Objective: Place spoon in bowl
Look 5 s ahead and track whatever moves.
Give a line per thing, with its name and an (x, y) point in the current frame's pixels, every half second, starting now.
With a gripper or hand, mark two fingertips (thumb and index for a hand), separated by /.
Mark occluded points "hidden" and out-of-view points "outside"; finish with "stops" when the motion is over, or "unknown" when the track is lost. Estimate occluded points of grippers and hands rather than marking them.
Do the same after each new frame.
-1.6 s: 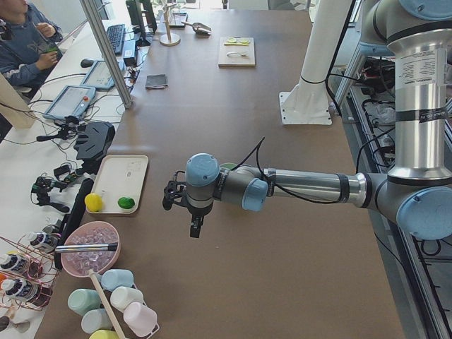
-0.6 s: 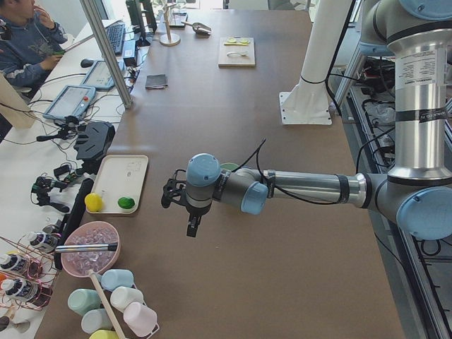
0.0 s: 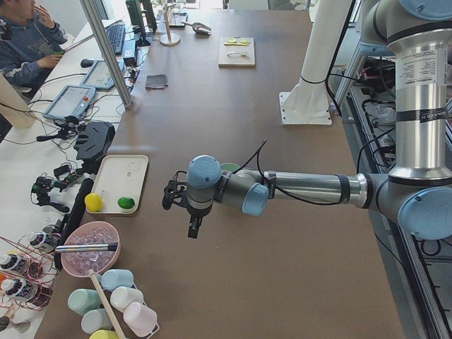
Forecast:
light green bowl: (227, 177) (227, 177) (227, 177) (227, 177) (227, 177) (227, 177) (227, 177) (227, 177) (227, 177) (226, 172) (223, 160)
hand on the left: (59, 54)/(63, 56) (68, 52)/(72, 54) (76, 49)/(81, 53) (79, 52)/(84, 55) (80, 55)/(85, 57) stops
hand on the right: (37, 12)/(34, 7) (37, 12)/(34, 7) (37, 13)/(34, 6) (37, 14)/(35, 8) (38, 15)/(36, 9) (39, 15)/(37, 9) (39, 16)/(37, 9) (47, 22)/(47, 18) (45, 20)/(45, 16) (37, 14)/(35, 8) (37, 14)/(35, 8)
robot's left gripper: (193, 233)/(200, 209) (194, 233)/(200, 209) (192, 230)/(199, 206) (195, 227)/(202, 204) (194, 222)/(202, 199) (204, 204)/(210, 183) (216, 201)/(221, 183) (225, 198)/(230, 181) (227, 199)/(230, 184) (227, 196)/(230, 186) (227, 189)/(227, 188)

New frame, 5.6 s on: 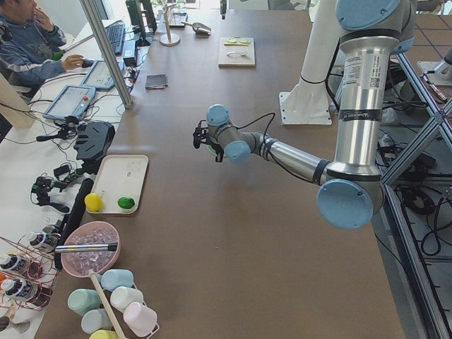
light green bowl: (220, 145) (225, 119) (229, 104) (233, 100) (234, 100) (235, 101) (236, 102) (236, 102) (236, 102) hidden hidden
hand on the left: (80, 56)/(85, 59) (80, 56)/(85, 59) (80, 56)/(85, 59) (80, 56)/(85, 59) (80, 56)/(85, 59) (80, 56)/(85, 59) (80, 56)/(85, 59) (80, 56)/(85, 59) (80, 56)/(85, 59) (71, 45)/(75, 47) (56, 29)/(60, 29)
hand on the right: (37, 14)/(35, 8) (37, 14)/(35, 8) (42, 18)/(41, 13) (50, 26)/(52, 22) (48, 24)/(49, 20) (43, 19)/(42, 15) (38, 14)/(36, 9) (40, 15)/(38, 11) (41, 17)/(42, 12) (46, 24)/(48, 21) (54, 36)/(57, 34)
robot's left gripper: (220, 157)/(220, 156) (224, 127)/(224, 126) (232, 109)/(232, 109) (235, 108)/(235, 107) (237, 108)/(237, 108) (237, 108)/(237, 107) (237, 108)/(237, 107) (237, 108)/(237, 99) (234, 112)/(234, 98) (224, 127)/(227, 112) (217, 136)/(221, 121)
robot's right gripper: (224, 22)/(222, 17) (225, 37)/(225, 33) (228, 46)/(229, 42) (231, 52)/(231, 47) (233, 55)/(233, 51) (234, 57)/(235, 52) (235, 56)/(235, 54) (235, 56)/(235, 55) (225, 59)/(225, 58) (221, 74)/(222, 73) (225, 90)/(225, 89)

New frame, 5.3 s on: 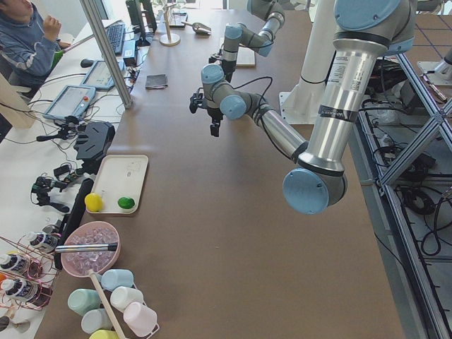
hand on the left: (47, 18)/(49, 16) (43, 16)/(46, 14) (40, 14)/(42, 11) (37, 13)/(38, 9) (30, 11)/(33, 7) (24, 10)/(28, 6) (19, 9)/(24, 4) stops
hand on the right: (59, 44)/(62, 43) outside outside outside outside outside (30, 8)/(30, 2) stops
robot's left gripper: (216, 136)/(221, 121) (215, 140)/(219, 125) (209, 159)/(215, 143) (201, 202)/(210, 183) (201, 239)/(211, 217) (203, 241)/(212, 218) (204, 239)/(211, 216) (204, 237)/(211, 214) (204, 231)/(208, 208) (202, 229)/(207, 205) (200, 229)/(206, 205)
robot's right gripper: (224, 94)/(225, 93) (222, 90)/(226, 85) (218, 61)/(221, 55) (221, 32)/(220, 27) (226, 17)/(224, 12) (227, 13)/(225, 9) stops

